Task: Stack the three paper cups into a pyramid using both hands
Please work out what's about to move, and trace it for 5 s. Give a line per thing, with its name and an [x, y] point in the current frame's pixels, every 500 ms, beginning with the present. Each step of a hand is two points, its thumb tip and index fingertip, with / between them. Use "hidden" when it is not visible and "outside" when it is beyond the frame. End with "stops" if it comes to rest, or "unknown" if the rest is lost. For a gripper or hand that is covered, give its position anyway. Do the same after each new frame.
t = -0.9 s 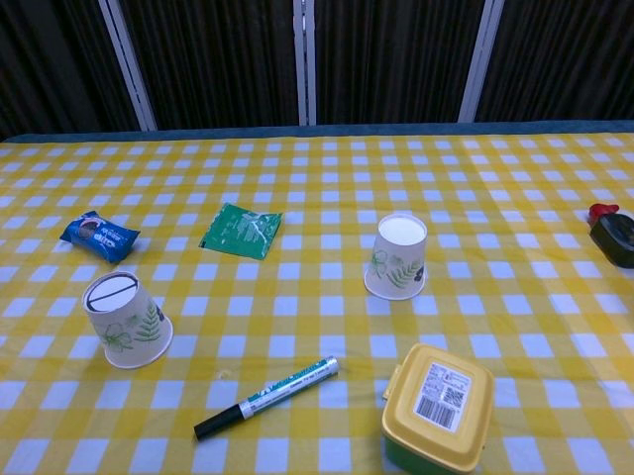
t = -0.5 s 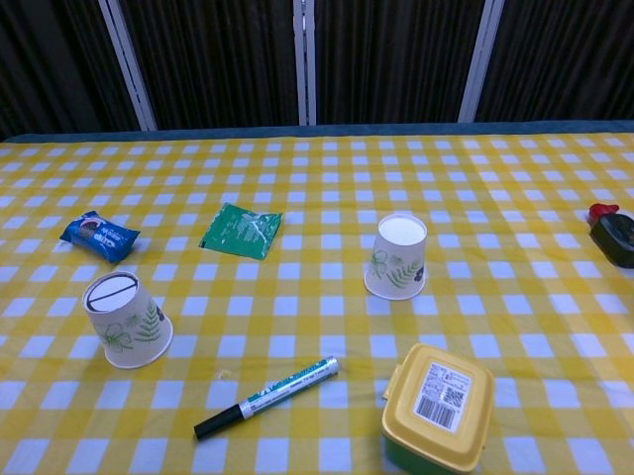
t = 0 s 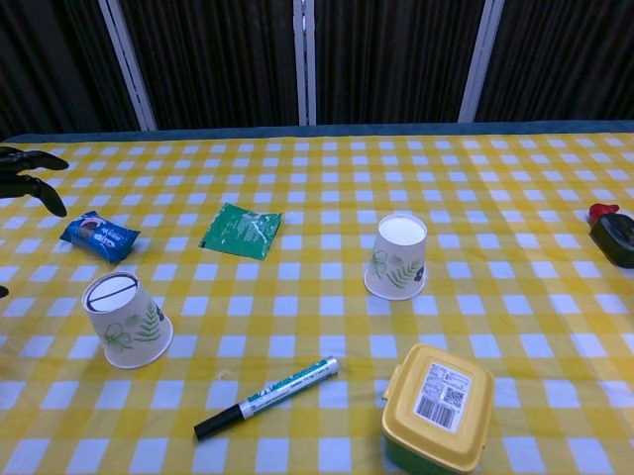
paper cup with green leaves and black line: [128, 321] [129, 320] [132, 319] [163, 268] [258, 238] [319, 240] [338, 255] stops
left robot hand: [7, 292]/[63, 215] [75, 312]/[128, 244] [97, 317]/[136, 270] [128, 265]/[165, 217] [230, 231]/[265, 189] [298, 231]/[328, 195] [320, 246]/[353, 209] [285, 226]/[334, 141] [128, 210]/[178, 95] outside outside

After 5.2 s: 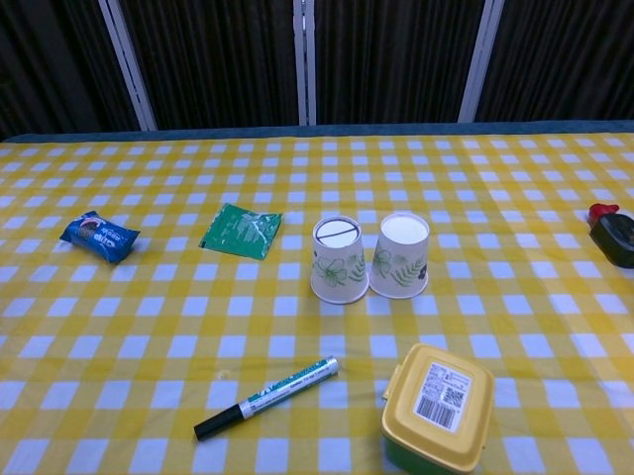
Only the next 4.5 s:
paper cup with blue flowers: hidden hidden hidden [599, 238] [457, 182] [366, 189] [375, 190] [383, 199] stops
right robot hand: outside outside outside [610, 246]/[599, 199] [479, 183]/[447, 142] [379, 190]/[353, 149] [386, 190]/[361, 150] [396, 199]/[364, 147] [443, 199]/[393, 116] [508, 201]/[452, 95]

